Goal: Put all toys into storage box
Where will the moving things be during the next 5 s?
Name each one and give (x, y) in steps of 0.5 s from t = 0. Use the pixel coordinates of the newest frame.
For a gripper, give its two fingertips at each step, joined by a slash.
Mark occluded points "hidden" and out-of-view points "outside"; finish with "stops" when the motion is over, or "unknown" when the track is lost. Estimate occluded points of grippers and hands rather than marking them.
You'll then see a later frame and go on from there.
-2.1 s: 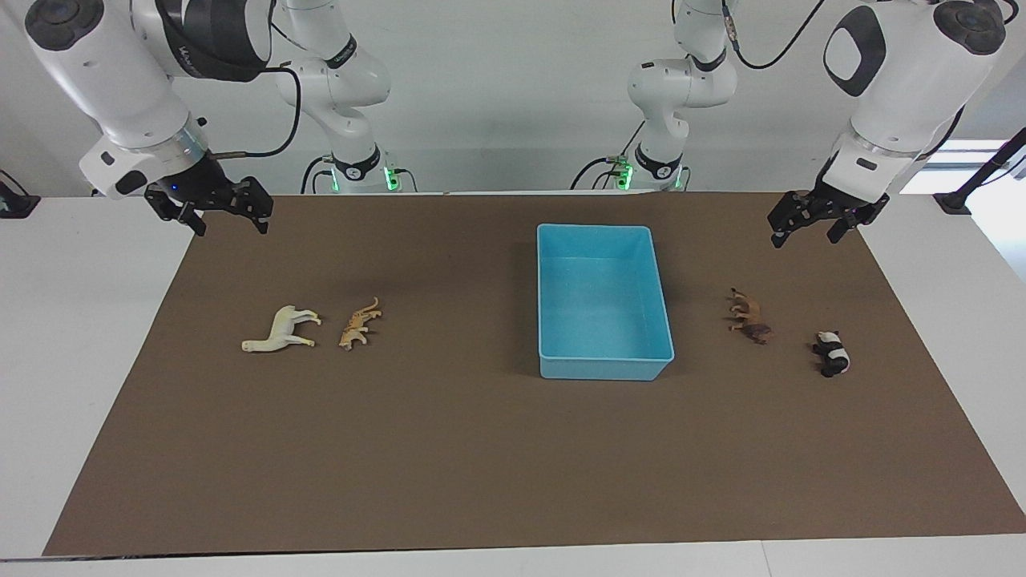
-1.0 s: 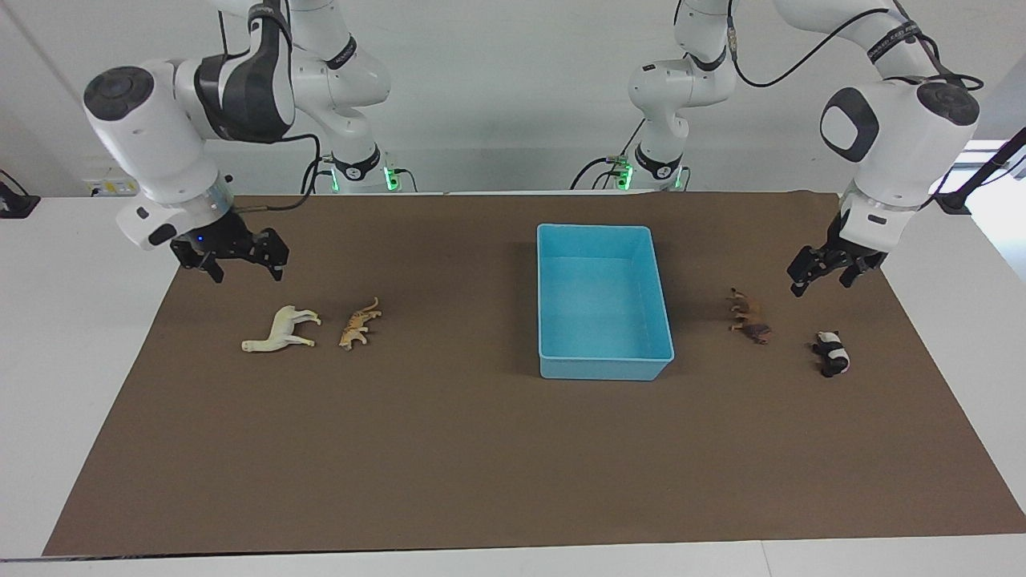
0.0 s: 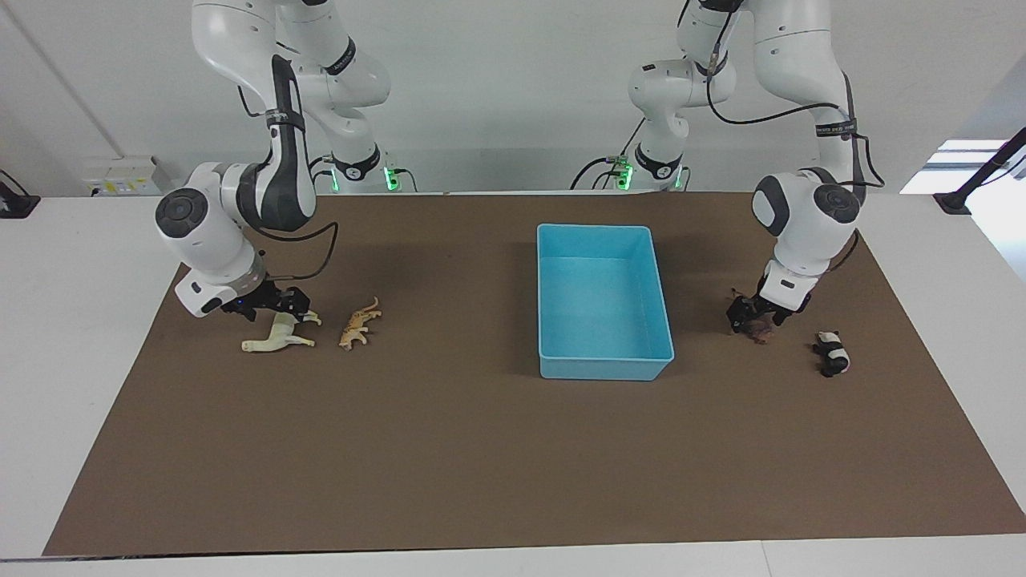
cream toy horse: (282, 330) (282, 330) (276, 330) (282, 327) (372, 310) (509, 280) (587, 262) (596, 270) stops
brown toy lion: (749, 317) (751, 315) (714, 303) (624, 303) (588, 321) (588, 321) (588, 321) (587, 324) (589, 333) stops
toy panda: (830, 353) (830, 353) (830, 353) (830, 353) (830, 353) (830, 353) (830, 353) (830, 353) (829, 353) (808, 344) (765, 325)
robot's left gripper: (736, 331)/(775, 324) (748, 331)/(767, 327) (718, 318)/(735, 311) (616, 299)/(639, 289) (705, 302)/(742, 287) (818, 324)/(860, 316) (818, 354)/(860, 348) (815, 359)/(855, 352) (814, 359)/(844, 353) (820, 358)/(837, 355) (755, 329)/(770, 322)
robot's right gripper: (256, 320)/(300, 320) (258, 326)/(301, 327) (262, 333)/(285, 334) (265, 324)/(286, 324) (348, 318)/(370, 321) (509, 276)/(531, 278) (582, 263)/(603, 262) (565, 252)/(606, 258) (431, 273)/(485, 277) (341, 315)/(394, 317) (322, 317)/(367, 321)

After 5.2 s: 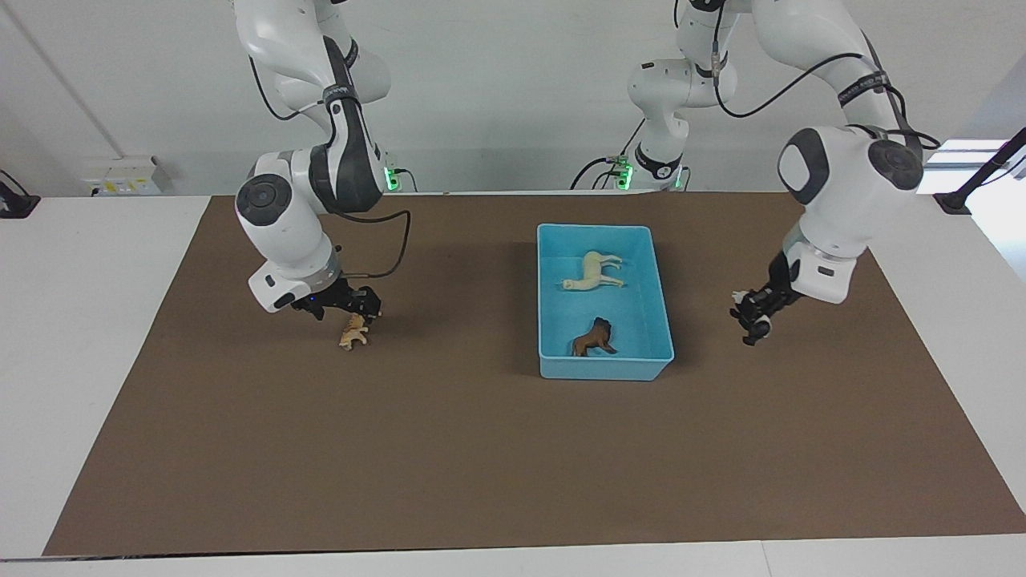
orange toy tiger: (359, 324) (359, 324) (359, 324) (357, 325) (356, 315) (430, 290) (554, 275) (582, 302) stops
brown toy lion: (595, 338) (591, 338) (572, 338) stops
toy panda: (752, 319) (650, 287) (630, 319) stops
robot's left gripper: (710, 309)/(725, 301) (628, 292)/(651, 282) (628, 283)/(664, 268) (710, 250)/(752, 237) (764, 225)/(811, 219) (767, 226)/(816, 220) (766, 223)/(816, 220) (763, 224)/(813, 221) (769, 234)/(820, 230) stops
robot's right gripper: (329, 319)/(373, 323) (334, 326)/(376, 331) (338, 328)/(379, 332) (351, 332)/(369, 334) (344, 323)/(357, 324) (445, 289)/(459, 291) (568, 279)/(582, 279) (574, 290)/(597, 290) (509, 287)/(559, 289) (331, 261)/(390, 260) (212, 217)/(271, 214)

